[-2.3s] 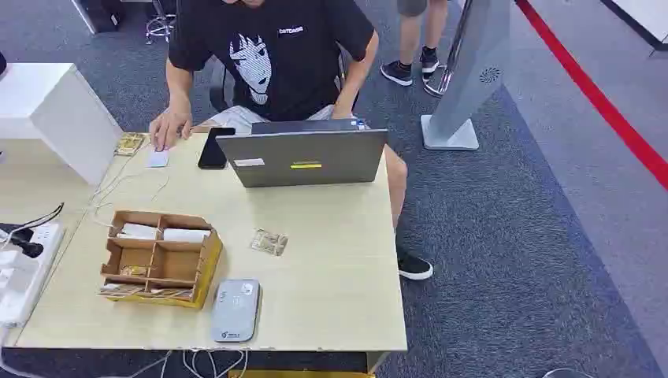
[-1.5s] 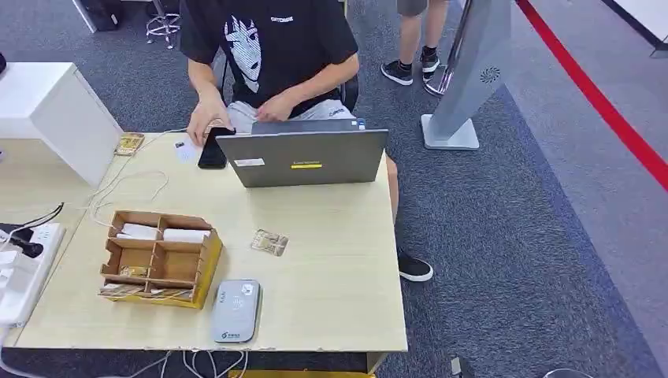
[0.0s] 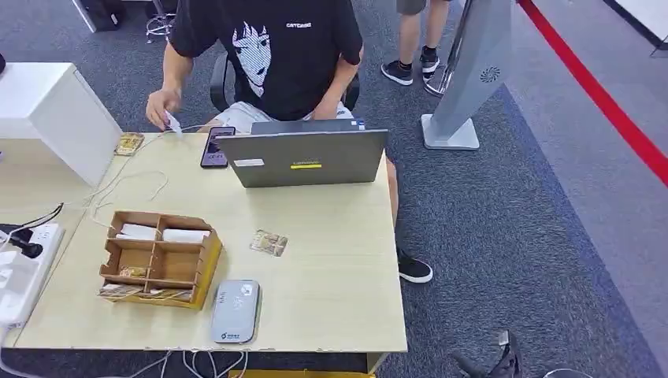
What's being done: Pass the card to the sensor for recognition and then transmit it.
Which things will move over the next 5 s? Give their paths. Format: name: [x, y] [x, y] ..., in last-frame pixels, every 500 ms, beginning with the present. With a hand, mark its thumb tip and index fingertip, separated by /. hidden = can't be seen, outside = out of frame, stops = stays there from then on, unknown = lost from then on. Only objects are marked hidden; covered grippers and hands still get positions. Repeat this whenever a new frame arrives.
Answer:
small white card: [173, 123] [143, 145] [132, 154] [143, 148] hidden hidden hidden hidden [188, 278] hidden hidden
left robot hand: outside outside [148, 168]/[129, 103] [166, 158]/[163, 118] [176, 176]/[175, 161] [193, 255]/[193, 246] [201, 323]/[201, 315] [193, 316]/[193, 308] [152, 241]/[152, 232] [99, 183]/[102, 168] [107, 210]/[115, 180]
human hand on the left: [171, 113]/[166, 128] [140, 137]/[151, 145] [128, 148]/[146, 152] [139, 147]/[153, 150] [139, 155]/[156, 152] [151, 124]/[154, 125] [180, 92]/[172, 101] [212, 92]/[207, 105] [203, 88]/[196, 99] [180, 76]/[168, 89] [180, 99]/[164, 114]

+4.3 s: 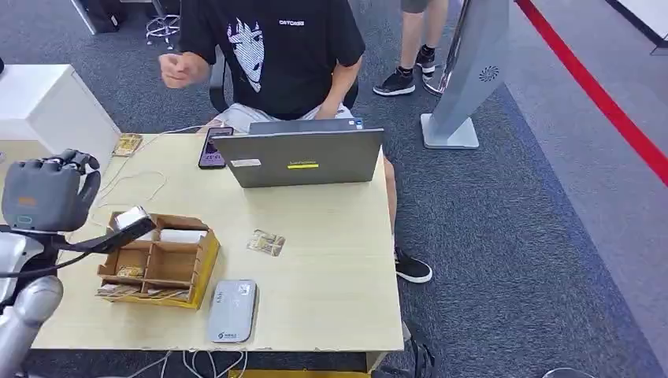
left robot hand: [96, 172]/[96, 163] [104, 199]/[110, 175] [112, 227]/[124, 188] [120, 254]/[138, 200] [126, 272]/[140, 218] [132, 291]/[143, 236] [147, 299]/[156, 245] [171, 298]/[179, 244] [169, 313]/[179, 261] [166, 321]/[176, 267] [165, 314]/[172, 269]
human hand on the left: [179, 67]/[169, 79] [180, 90]/[165, 104] [181, 113]/[161, 129] [182, 136]/[158, 155] [209, 124]/[195, 138] [235, 112]/[231, 122] [252, 105]/[255, 114] stops

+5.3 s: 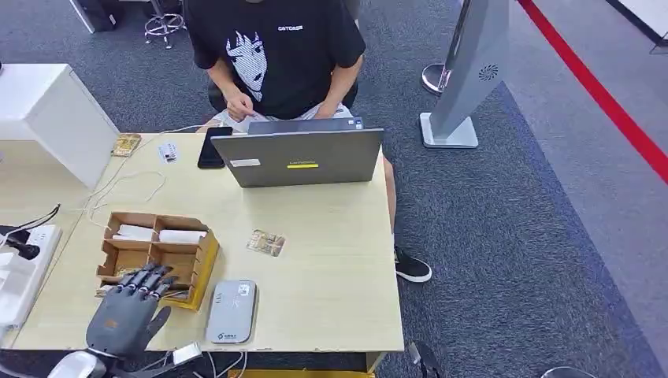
yellow cardboard organizer box: [160, 260] [150, 271] [143, 275] [135, 278] stops
left robot hand: [168, 308]/[172, 279] [158, 309]/[160, 297] [155, 314]/[158, 283] [152, 320]/[156, 269] [149, 319]/[153, 271] [146, 315]/[150, 283] [143, 311]/[146, 296] [145, 317]/[149, 279] [147, 324]/[152, 263] [145, 317]/[149, 280] [142, 311]/[145, 297]
human hand on the left: [252, 105]/[254, 116] [250, 105]/[253, 116] [237, 102]/[234, 111] [223, 98]/[216, 105] [218, 98]/[209, 104] [220, 100]/[211, 106] stops

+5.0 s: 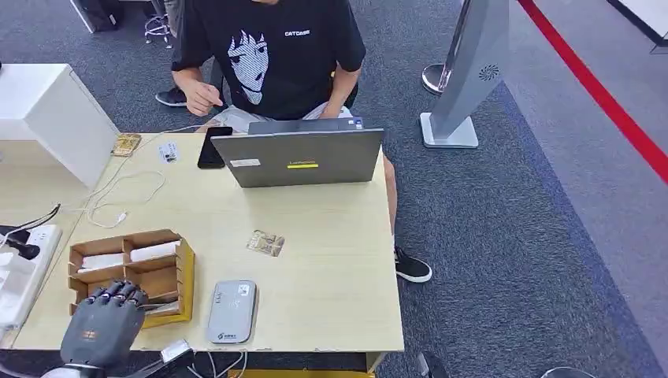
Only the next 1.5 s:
yellow cardboard organizer box: [133, 280] [134, 278] [142, 269] [140, 269]
left robot hand: [142, 311]/[145, 297] [146, 306]/[148, 293] [101, 154]/[101, 141] [98, 62]/[96, 49]
human hand on the left: [221, 103]/[212, 108] [219, 103]/[210, 109] [92, 138]/[113, 162] [83, 50]/[87, 68]

